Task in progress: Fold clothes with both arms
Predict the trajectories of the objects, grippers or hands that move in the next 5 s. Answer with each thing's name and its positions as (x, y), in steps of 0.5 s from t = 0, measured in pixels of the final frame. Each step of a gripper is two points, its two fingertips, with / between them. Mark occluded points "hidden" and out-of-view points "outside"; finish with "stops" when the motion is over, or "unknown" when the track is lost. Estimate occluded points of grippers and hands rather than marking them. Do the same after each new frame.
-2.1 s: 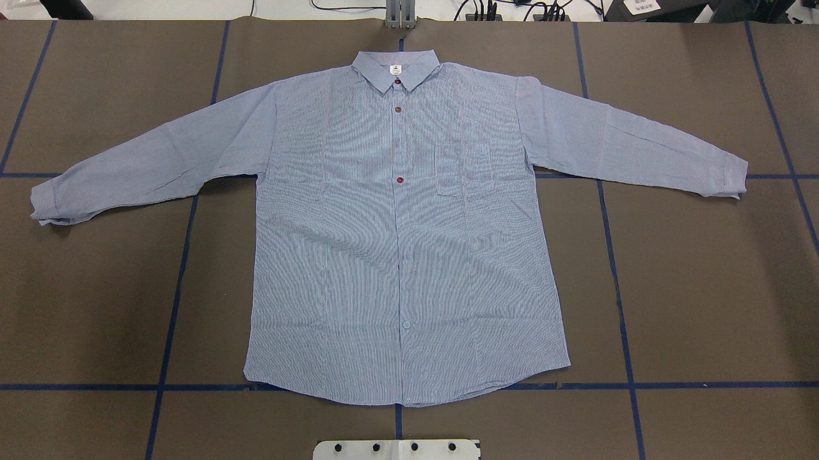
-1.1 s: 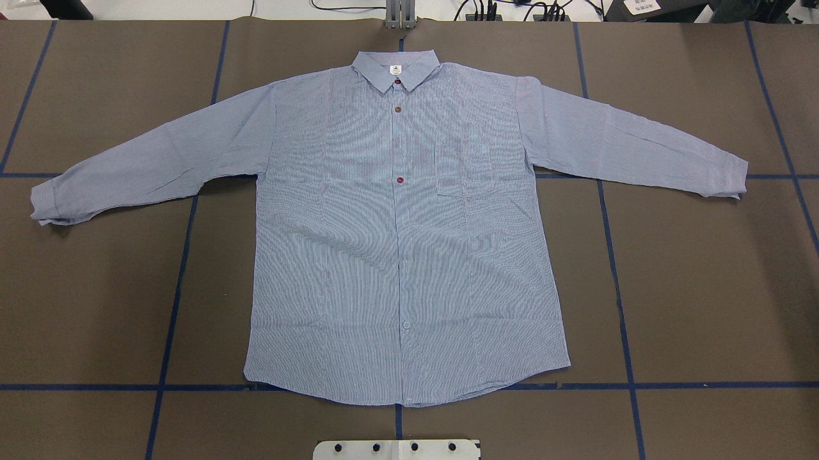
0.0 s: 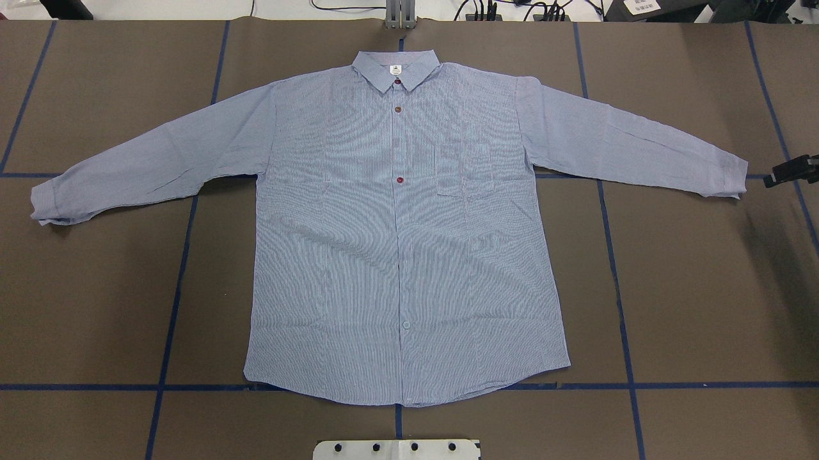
light blue striped shirt: (394, 222) (394, 222) (394, 222) (394, 222) (394, 222) (394, 221) (393, 221) (391, 220) (386, 221) (378, 223) (375, 226)
robot's right gripper: (768, 183)/(807, 179) (730, 183)/(769, 179) (711, 193)/(750, 188) (709, 194)/(747, 188) (712, 195)/(741, 190) (716, 188)/(729, 186) (727, 173)/(729, 173) (717, 144)/(718, 143) (655, 80)/(657, 80) (577, 13)/(579, 14) (500, 8)/(502, 9)

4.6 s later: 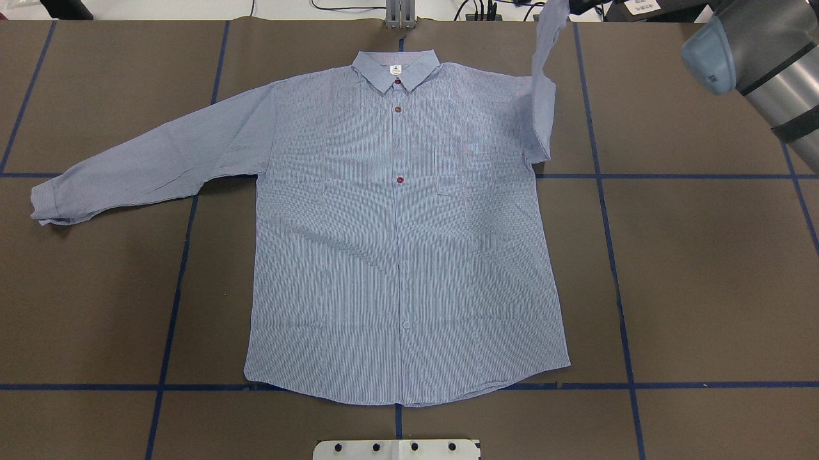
robot's left gripper: outside outside outside outside outside outside outside outside outside outside/(4, 135) (19, 194)/(66, 180)
robot's right gripper: (567, 9)/(569, 9) (487, 10)/(489, 11) (439, 25)/(441, 25) (412, 72)/(414, 72) (382, 108)/(384, 107) (365, 125)/(367, 125) (322, 146)/(346, 141) (305, 153)/(351, 141) (319, 135)/(368, 127) (375, 127)/(429, 122) (463, 129)/(517, 118)

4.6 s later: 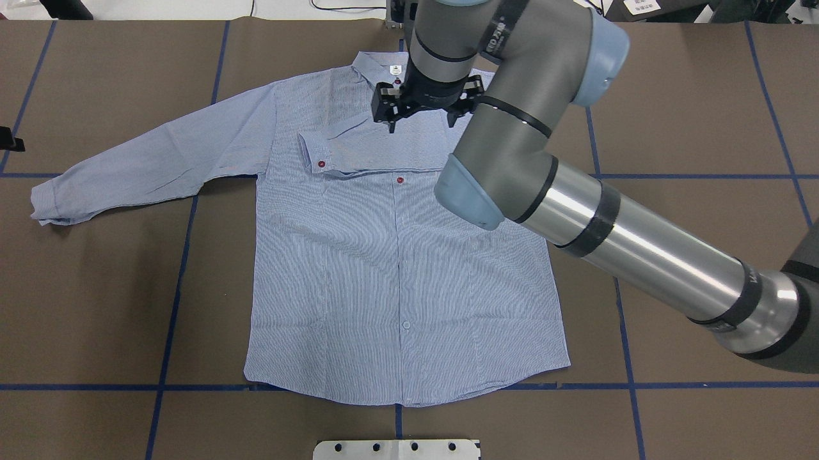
robot's left gripper: outside/(17, 144) (23, 198)/(69, 183) (16, 212)/(61, 198) (18, 214)/(61, 200) (26, 219)/(65, 207) (30, 218)/(64, 208) (39, 216)/(60, 210) (53, 211)/(55, 210) (68, 204)/(70, 203) (71, 161)/(73, 160) (110, 96)/(112, 95)
robot's right gripper: (390, 129)/(444, 123) (474, 127)/(527, 116) (505, 125)/(559, 113) (509, 125)/(562, 114) (509, 125)/(563, 113) (509, 125)/(563, 113) (510, 124)/(563, 113) (512, 124)/(566, 112) (540, 125)/(594, 114) (582, 125)/(638, 117) (637, 136)/(689, 122)

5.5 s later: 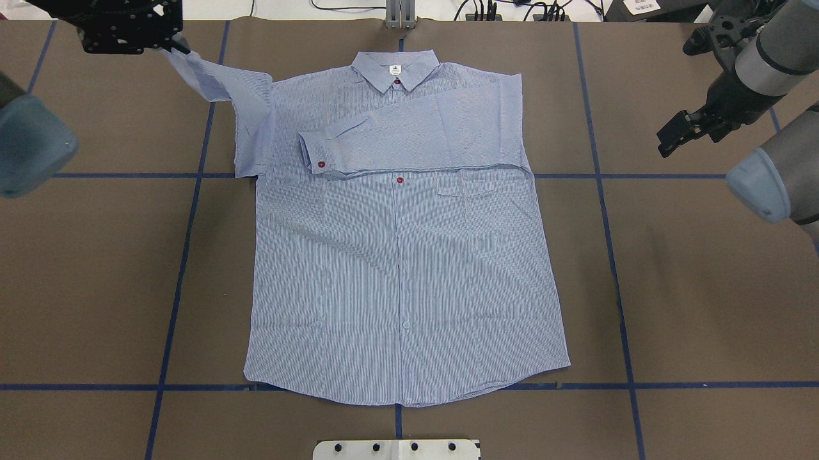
robot's left gripper: (183, 49)/(185, 48) (254, 28)/(256, 26) (297, 36)/(299, 34) (317, 52)/(319, 50) (337, 72)/(339, 71) (373, 98)/(375, 97) (406, 132)/(408, 131) (423, 152)/(425, 151) (435, 158)/(438, 158) (432, 149)/(434, 149) (438, 151)/(440, 152)

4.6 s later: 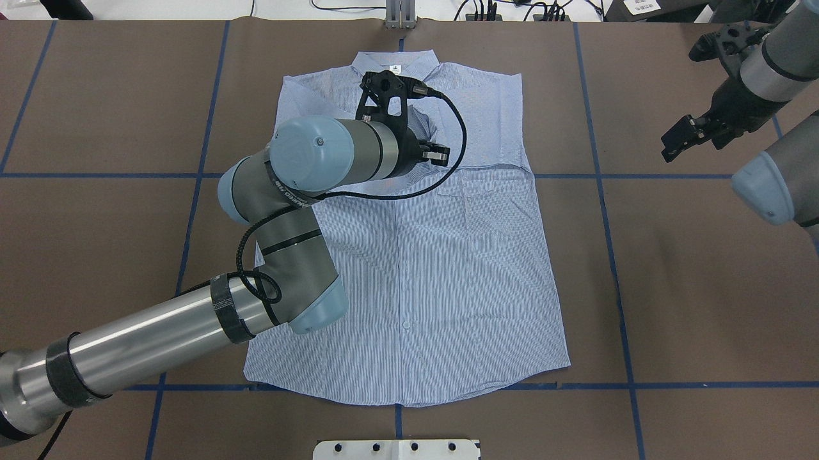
robot's left gripper: (433, 148)/(434, 148) (440, 154)/(442, 154) (449, 171)/(451, 172) (455, 179)/(459, 182) (459, 178)/(478, 189) (440, 167)/(482, 191) (377, 153)/(421, 175) (307, 160)/(352, 183) (270, 175)/(316, 198) stops
robot's right gripper: (666, 158)/(713, 146) (665, 159)/(711, 147) (664, 159)/(710, 148) (664, 160)/(710, 148) (665, 160)/(711, 149) (654, 158)/(702, 152) (633, 192)/(677, 189) (586, 241)/(630, 242) (545, 303)/(591, 304) (537, 337)/(587, 337) (535, 348)/(581, 347)

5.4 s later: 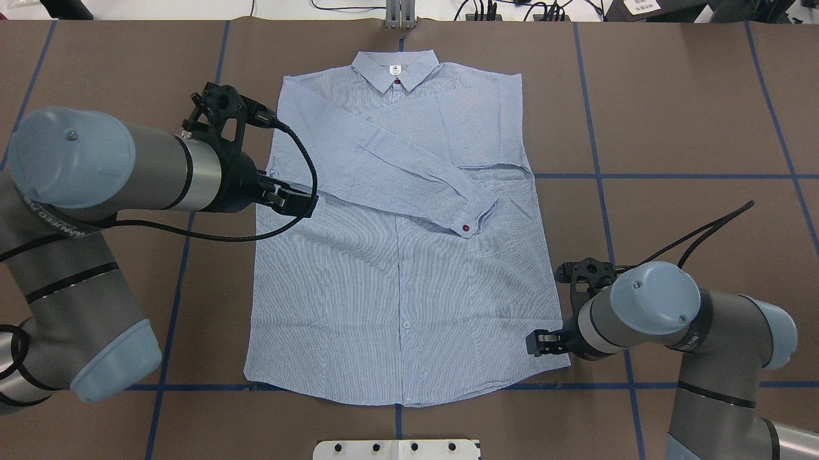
robot's left gripper: (266, 178)/(313, 201) (266, 179)/(313, 202) (267, 178)/(313, 201) (267, 179)/(314, 202) (266, 178)/(314, 201) (266, 179)/(313, 202) (267, 178)/(314, 201) (267, 178)/(314, 201) (267, 178)/(314, 201) (267, 178)/(314, 201) (251, 202)/(299, 220)
robot's right gripper: (537, 351)/(579, 350) (539, 358)/(576, 357) (542, 362)/(572, 361) (545, 362)/(572, 362) (551, 364)/(564, 363) (556, 364)/(563, 364) (556, 364)/(567, 364) (560, 365)/(570, 365) stops

